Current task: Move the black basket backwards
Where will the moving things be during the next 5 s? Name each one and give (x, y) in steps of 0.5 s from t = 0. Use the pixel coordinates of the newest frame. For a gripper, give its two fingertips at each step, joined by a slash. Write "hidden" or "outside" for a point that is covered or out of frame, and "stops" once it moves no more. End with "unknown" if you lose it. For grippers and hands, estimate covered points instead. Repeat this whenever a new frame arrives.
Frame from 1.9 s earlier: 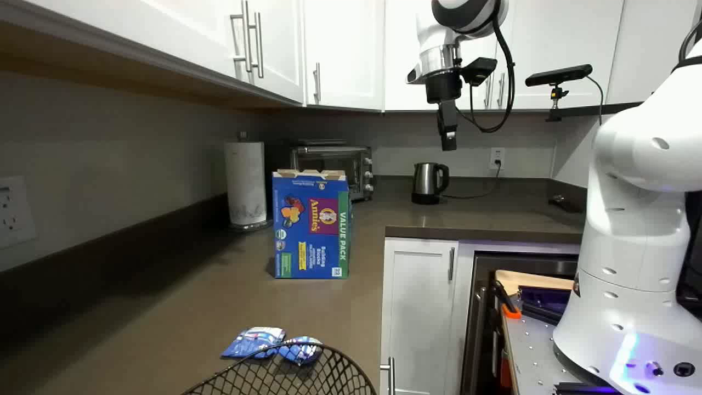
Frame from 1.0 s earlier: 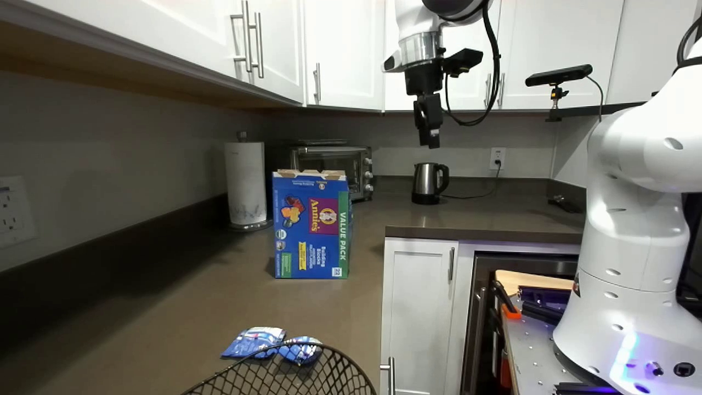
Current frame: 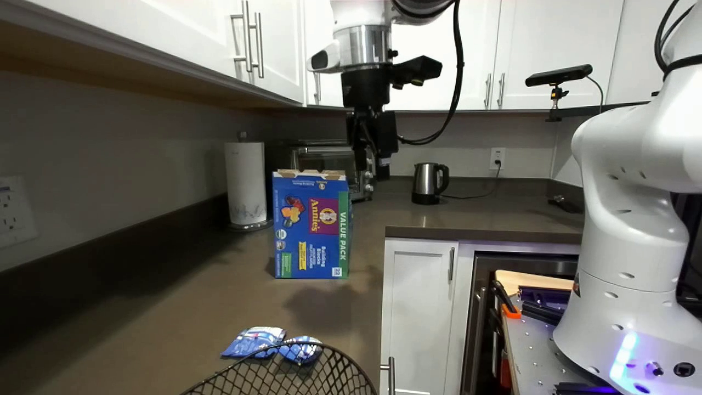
black wire basket: (285, 380) (285, 380) (285, 380) (285, 380) (285, 380) (285, 380) (283, 379) (266, 377) (213, 367) (159, 339) (140, 298)
gripper: (362, 171)/(382, 181) (340, 183)/(359, 191) (339, 186)/(359, 195) (344, 226)/(377, 244) (301, 288)/(332, 316) (258, 353)/(278, 387) (249, 380)/outside (235, 370)/(236, 372) (215, 357)/(215, 359) (182, 292)/(181, 293) (180, 249)/(179, 250)

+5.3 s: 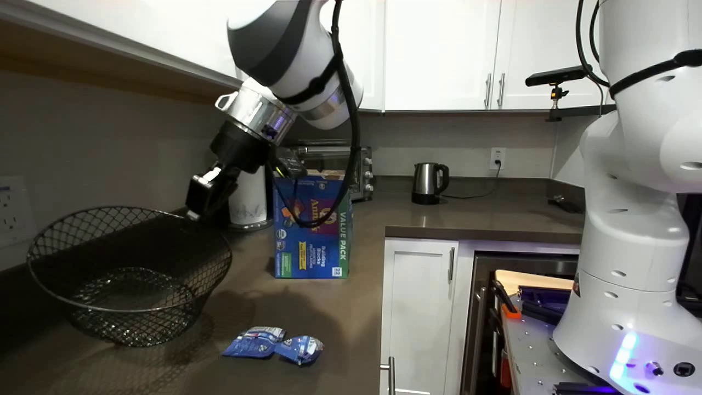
black wire basket: (131, 276) (155, 259) (207, 284) (209, 284) (209, 284) (209, 284) (209, 284) (203, 285) (195, 285) (174, 288) (172, 289)
gripper: (187, 232)/(185, 233) (204, 224)/(202, 224) (221, 224)/(212, 227) (231, 224)/(210, 231) (251, 229)/(234, 247) (279, 233)/(280, 255) (299, 250)/(306, 270) (290, 271)/(297, 293) (258, 263)/(264, 289) (238, 254)/(244, 283) (244, 269)/(253, 301)

